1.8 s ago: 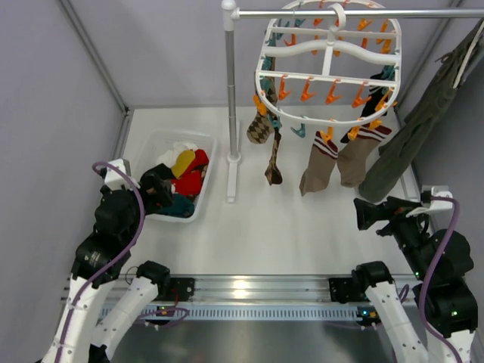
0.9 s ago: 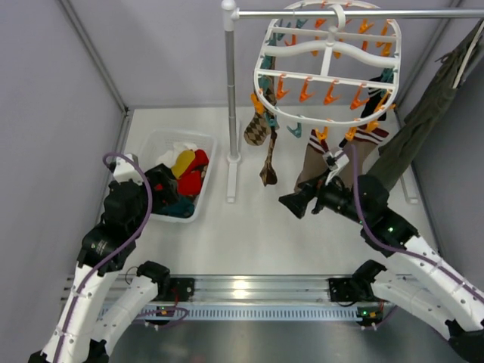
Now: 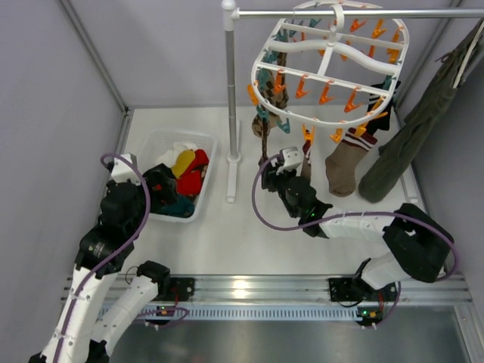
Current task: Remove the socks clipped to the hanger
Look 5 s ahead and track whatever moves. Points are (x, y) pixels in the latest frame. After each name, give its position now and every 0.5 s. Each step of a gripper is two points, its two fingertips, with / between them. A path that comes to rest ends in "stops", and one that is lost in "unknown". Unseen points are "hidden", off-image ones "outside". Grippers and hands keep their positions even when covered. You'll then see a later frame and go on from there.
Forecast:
brown argyle sock: (265, 147) (259, 140) (258, 141) (263, 150) (262, 157) (262, 159) (263, 164) (274, 203) (251, 194) (197, 169) (163, 179)
tan sock with striped cuff: (306, 162) (297, 160) (293, 159) (283, 157) (299, 158) (310, 162) (312, 157) (306, 162) (309, 162) (318, 161) (319, 161)
tan sock with striped cuff: (347, 160) (339, 160) (331, 165) (327, 162) (339, 163) (349, 159) (350, 155) (349, 160) (351, 159) (358, 156) (358, 156)
robot's left gripper: (146, 188)/(174, 181) (151, 174)/(178, 167) (156, 169)/(183, 163) (192, 147)/(219, 144) (229, 113)/(259, 115) (249, 108)/(267, 111) (265, 109)/(272, 111) (252, 109)/(277, 113) (178, 137)/(210, 131) (129, 170)/(160, 156) (119, 178)/(151, 167)
robot's right gripper: (261, 167)/(274, 163) (258, 161)/(259, 161) (258, 160)/(259, 159) (262, 174)/(263, 173) (260, 182)/(261, 182) (262, 185)/(263, 184) (262, 186)/(263, 185) (270, 200)/(271, 199) (254, 194)/(255, 193) (193, 164)/(194, 163) (178, 175)/(198, 155)

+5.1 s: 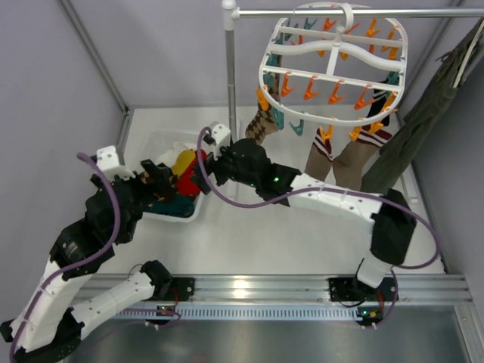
tan sock with striped cuff: (318, 162) (325, 160) (324, 163) (324, 162) (324, 160) (318, 160) (313, 158) (308, 157) (305, 156) stops
tan sock with striped cuff: (357, 157) (365, 154) (365, 155) (365, 154) (366, 154) (363, 155) (358, 155) hidden (340, 163) (343, 161) (346, 161)
robot's left gripper: (135, 177)/(166, 169) (237, 190)/(260, 199) (289, 191)/(313, 208) (317, 174)/(335, 184) (310, 178)/(310, 178) (305, 179)/(305, 179) (303, 179)/(303, 179) (305, 179)/(305, 179) (304, 181)/(304, 181) (302, 182)/(302, 182) (300, 185)/(300, 185)
robot's right gripper: (189, 179)/(209, 158) (270, 191)/(291, 166) (327, 194)/(352, 176) (342, 194)/(367, 178) (341, 182)/(369, 168) (305, 149)/(332, 141) (309, 135)/(336, 129) (299, 126)/(323, 119) (296, 124)/(311, 120) (299, 122)/(306, 120) (299, 126)/(306, 124)

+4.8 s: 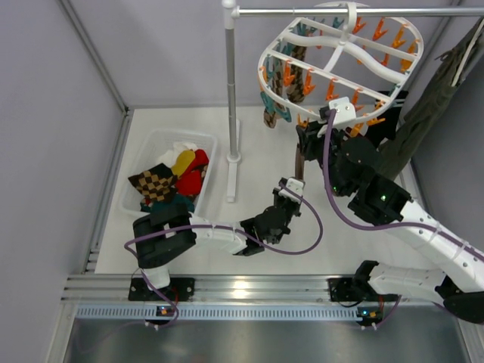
tan sock with striped cuff: (301, 157) (306, 158) (309, 159) (309, 160) (305, 166) (246, 160) (186, 159) (162, 166) (159, 173) stops
tan sock with striped cuff: (344, 161) (350, 159) (356, 157) (356, 157) (355, 157) (353, 157) (345, 160) (336, 156) (344, 150) (352, 149) (347, 149)
white clip hanger: (341, 61) (344, 59) (343, 58) (342, 57) (344, 58) (342, 60) (330, 59) (315, 57) (312, 60) (314, 63) (313, 64)
robot's left gripper: (300, 185)/(300, 185) (301, 185)/(301, 185) (302, 185)/(302, 185) (303, 185)/(303, 185) (299, 188)/(299, 188) (267, 182)/(267, 182) (189, 151)/(189, 151) (169, 170)/(190, 156) (175, 160)/(198, 149) (249, 183)/(275, 193) (291, 201)/(311, 219)
robot's right gripper: (299, 125)/(307, 123) (296, 128)/(310, 123) (297, 126)/(322, 120) (309, 120)/(318, 118) (309, 120)/(317, 118) (311, 120)/(318, 118) (297, 124)/(304, 122) (283, 128)/(290, 126) (272, 132)/(300, 123) (294, 164)/(323, 150) (341, 168)/(377, 164)

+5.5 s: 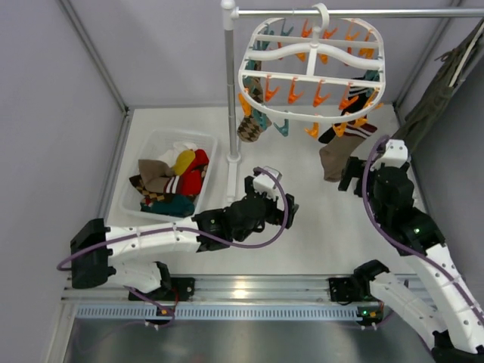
tan sock with striped cuff: (343, 150) (340, 151) (330, 157) (325, 165) (309, 170) (301, 173) (299, 174) hidden (293, 175) (293, 175) hidden
robot's left gripper: (271, 193)/(297, 205) (251, 192)/(277, 202) (253, 197)/(277, 210) (253, 194)/(276, 209) (251, 154)/(277, 171) (268, 145)/(307, 160) (279, 139)/(317, 153) (288, 134)/(320, 145) (291, 125)/(323, 135) (301, 124)/(310, 127) (305, 126)/(313, 128)
robot's right gripper: (344, 170)/(377, 173) (325, 170)/(352, 164) (317, 167)/(333, 159) (311, 173)/(312, 173) (291, 175)/(292, 175) (277, 178)/(278, 178) (267, 178)/(268, 178) (267, 179)/(268, 179) (267, 180)/(268, 180) (267, 180)/(268, 180) (276, 187)/(277, 187)

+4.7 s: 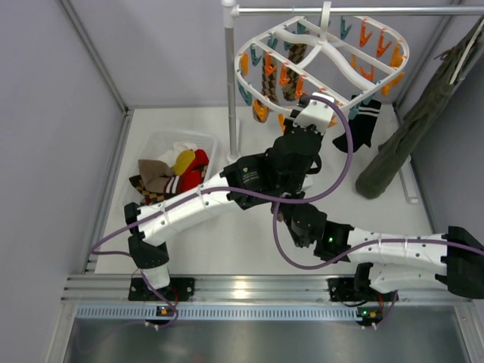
robot's left gripper: (302, 124)/(310, 127) (307, 128)/(315, 130) (307, 128)/(315, 131) (306, 128)/(314, 131) (307, 127)/(315, 130) (306, 124)/(324, 130) (303, 120)/(321, 126) (310, 121)/(315, 123) (297, 117)/(323, 124) (283, 121)/(310, 127) (274, 121)/(299, 126)
robot's right gripper: (271, 181)/(272, 181) (276, 191)/(277, 191) (275, 194)/(276, 194) (278, 198)/(278, 198) (280, 199)/(281, 199) (279, 195)/(280, 194) (276, 195)/(276, 195) (275, 196)/(276, 195) (277, 195)/(278, 194) (276, 191)/(277, 190) (272, 191)/(273, 191)

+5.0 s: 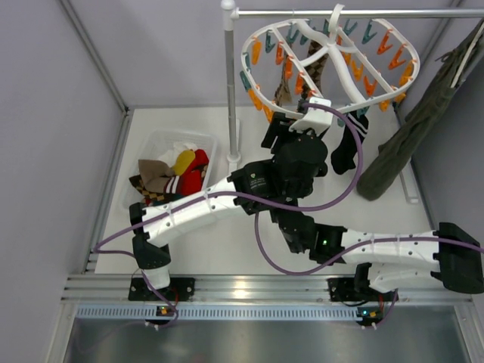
tan sock with striped cuff: hidden hidden hidden hidden (269, 216) (231, 193) (177, 160) stops
robot's left gripper: (273, 121)/(298, 126) (269, 118)/(292, 122) (276, 117)/(284, 119) (278, 116)/(287, 118) (250, 120)/(287, 126) (183, 135)/(221, 132) (118, 155)/(155, 142) (135, 158)/(170, 152) (217, 174)/(247, 187) (237, 182)/(265, 197) (234, 181)/(262, 196)
robot's right gripper: (272, 191)/(273, 191) (267, 190)/(268, 189) (266, 191)/(267, 191) (272, 210)/(273, 210) (262, 212)/(263, 211) (225, 184)/(225, 183) (165, 156)/(170, 151) (182, 173)/(204, 152) (251, 227)/(270, 207) (313, 199)/(342, 198) (336, 170)/(368, 172)

